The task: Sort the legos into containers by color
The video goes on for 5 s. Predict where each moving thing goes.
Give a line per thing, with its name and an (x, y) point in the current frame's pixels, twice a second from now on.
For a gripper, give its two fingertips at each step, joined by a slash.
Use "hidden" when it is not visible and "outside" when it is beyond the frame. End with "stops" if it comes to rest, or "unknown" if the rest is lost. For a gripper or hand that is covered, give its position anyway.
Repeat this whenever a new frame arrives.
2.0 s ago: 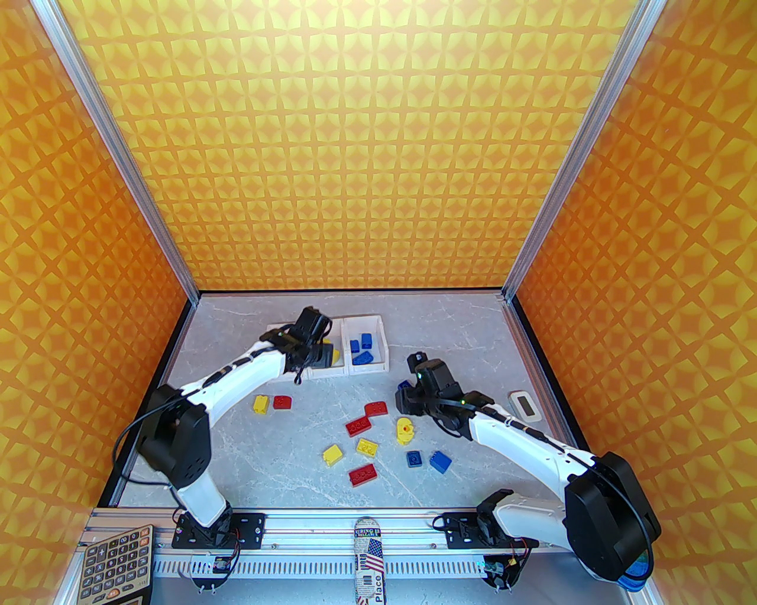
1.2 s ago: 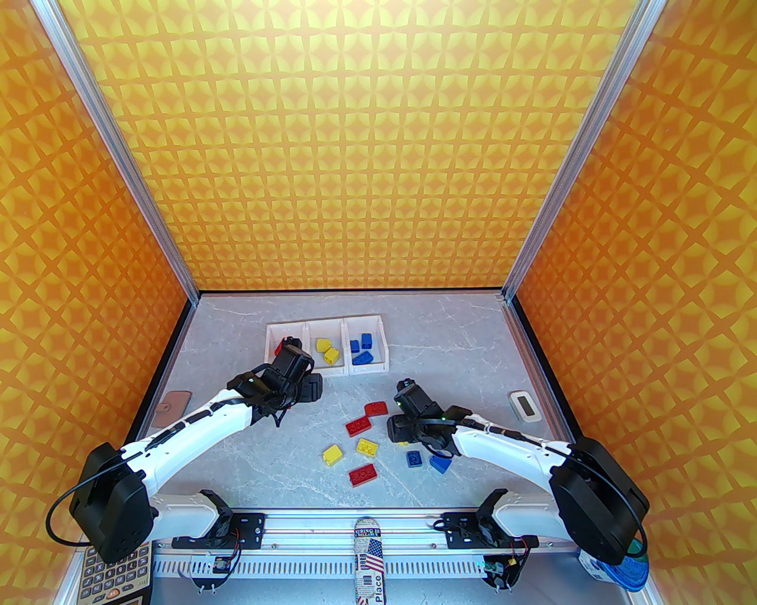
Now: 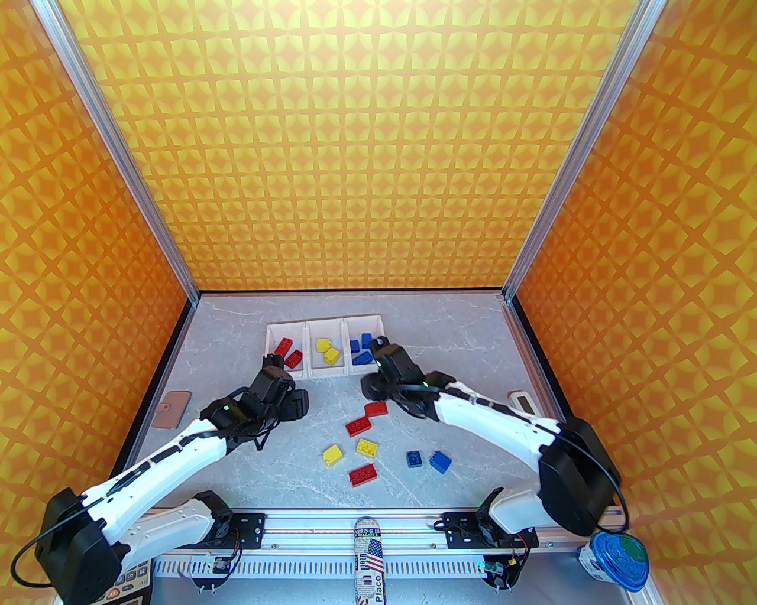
left gripper: (300, 395)/(298, 415) (298, 396)/(296, 416) (295, 399)/(292, 420) (280, 399)/(281, 418) (266, 398)/(271, 416) (264, 397)/(266, 412) (266, 391)/(267, 404) (275, 376)/(276, 389) (284, 360)/(285, 373) (317, 346)/(318, 359) (320, 346)/(321, 360)
right gripper: (370, 380)/(373, 396) (334, 344)/(335, 358) (326, 325)/(330, 343) (350, 349)/(354, 367) (373, 373)/(377, 391) (384, 380)/(388, 399) (392, 384)/(395, 403) (392, 385)/(396, 404) (393, 385)/(396, 404) (398, 390)/(401, 409) (400, 392)/(403, 411)

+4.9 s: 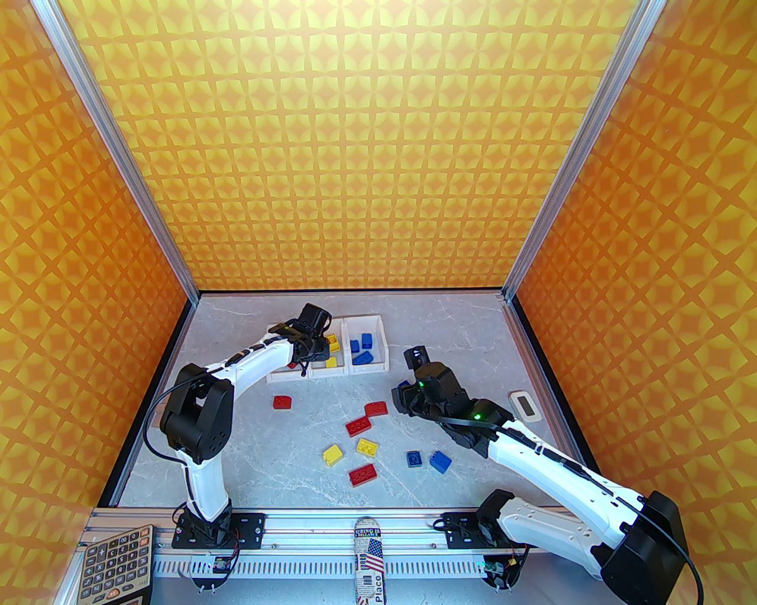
blue lego brick: (407, 389) (407, 389) hidden hidden hidden (403, 388) hidden hidden (376, 352) stops
left gripper: (319, 347)/(321, 360) (321, 340)/(321, 358) (321, 365)/(318, 384) (323, 383)/(320, 402) (324, 399)/(321, 420) (322, 398)/(318, 418) (321, 401)/(317, 421) (319, 402)/(316, 422) (322, 408)/(317, 429) (331, 430)/(324, 449) (340, 452)/(331, 470)
right gripper: (400, 392)/(403, 411) (399, 392)/(402, 411) (389, 404)/(394, 423) (392, 392)/(396, 410) (393, 380)/(399, 398) (400, 382)/(405, 393) (396, 373)/(401, 385) (374, 339)/(377, 351) (370, 337)/(375, 354) (380, 349)/(384, 367) (390, 361)/(392, 379)

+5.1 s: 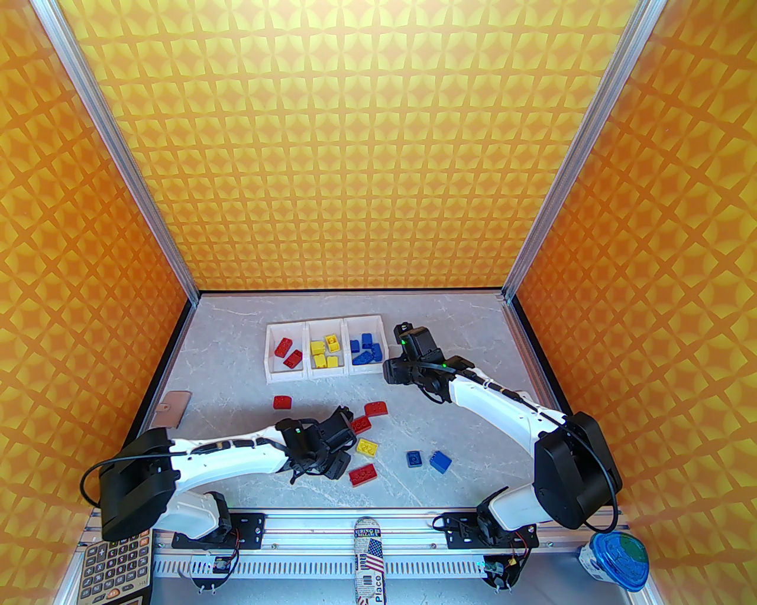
left gripper: (342, 456)/(332, 474) (336, 429)/(329, 445) (331, 402)/(326, 416) (325, 353)/(323, 366) (321, 338)/(320, 350) (326, 327)/(325, 343) (322, 342)/(320, 361) (314, 364)/(313, 383) (312, 372)/(310, 392) stops
right gripper: (392, 364)/(394, 382) (395, 370)/(398, 388) (399, 377)/(401, 395) (402, 379)/(405, 398) (403, 380)/(405, 399) (403, 380)/(406, 399) (394, 394)/(398, 412) (382, 410)/(387, 427) (372, 409)/(378, 425) (366, 401)/(373, 414) (363, 392)/(368, 403)

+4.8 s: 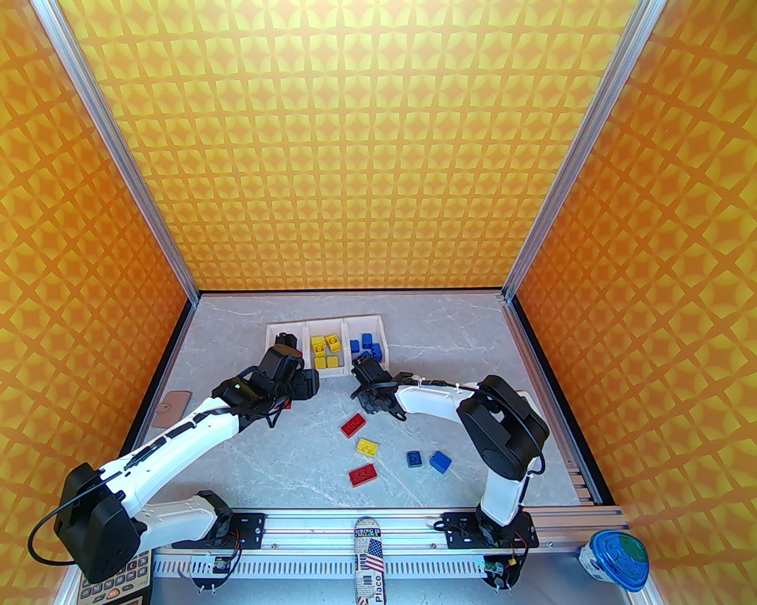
left gripper: (310, 375)/(309, 395) (308, 378)/(306, 398) (304, 381)/(303, 401) (299, 383)/(298, 404) (294, 386)/(293, 408) (294, 390)/(292, 411) (296, 393)/(295, 413) (297, 396)/(297, 415) (295, 395)/(296, 413) (292, 395)/(295, 412) (291, 389)/(293, 406)
right gripper: (368, 401)/(374, 411) (355, 379)/(360, 391) (338, 361)/(344, 373) (317, 347)/(322, 362) (296, 334)/(301, 350) (298, 336)/(303, 352) (332, 354)/(337, 371) (369, 374)/(373, 390) (373, 377)/(378, 393) stops

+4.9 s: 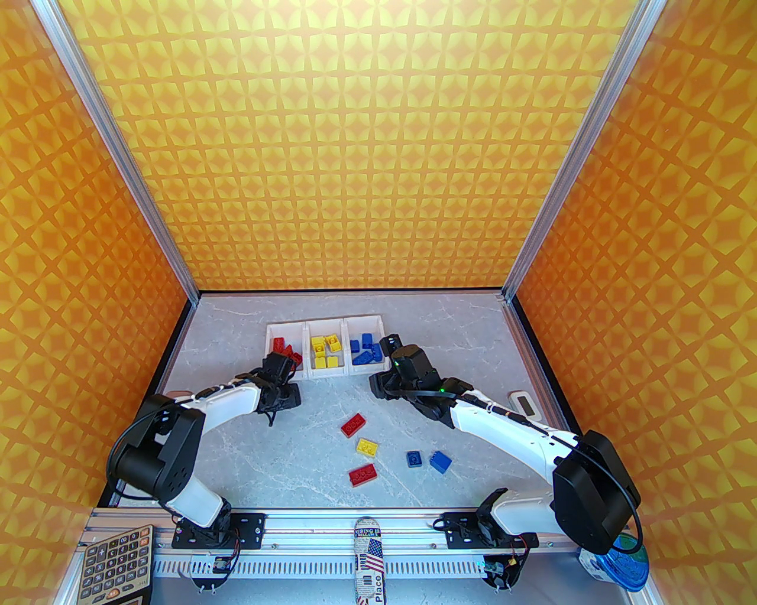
small red lego brick: hidden (296, 406) (313, 415) hidden hidden hidden hidden hidden (291, 347) hidden (291, 347)
left gripper: (289, 389)/(291, 405) (301, 392)/(300, 408) (325, 400)/(320, 415) (326, 403)/(323, 419) (321, 405)/(322, 421) (319, 410)/(321, 422) (321, 397)/(321, 409) (307, 353)/(307, 366) (302, 324)/(302, 341) (314, 352)/(312, 369) (319, 374)/(316, 393)
right gripper: (377, 379)/(382, 396) (377, 379)/(382, 396) (378, 380)/(383, 397) (380, 381)/(384, 398) (381, 382)/(386, 399) (381, 382)/(386, 399) (382, 383)/(387, 401) (385, 391)/(390, 409) (388, 395)/(392, 414) (381, 414)/(387, 433) (372, 446)/(381, 463)

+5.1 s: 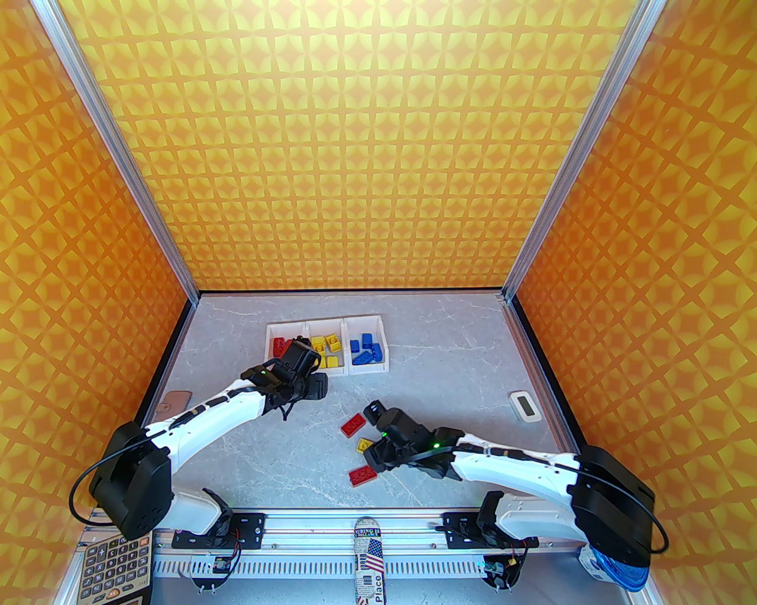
yellow lego brick: (367, 448) (367, 448) (367, 448) hidden hidden hidden (324, 342) stops
left gripper: (319, 378)/(317, 397) (317, 379)/(315, 398) (315, 380)/(313, 399) (313, 381)/(311, 401) (311, 382)/(309, 402) (308, 384)/(305, 405) (305, 385)/(303, 406) (305, 386)/(303, 406) (318, 393)/(315, 413) (338, 406)/(333, 425) (360, 420)/(352, 436)
right gripper: (370, 453)/(380, 469) (366, 452)/(375, 468) (364, 450)/(373, 466) (366, 446)/(374, 460) (364, 421)/(372, 433) (343, 370)/(350, 381) (321, 334)/(326, 346) (334, 344)/(338, 360) (359, 369)/(364, 386) (376, 386)/(381, 404) (380, 388)/(385, 406)

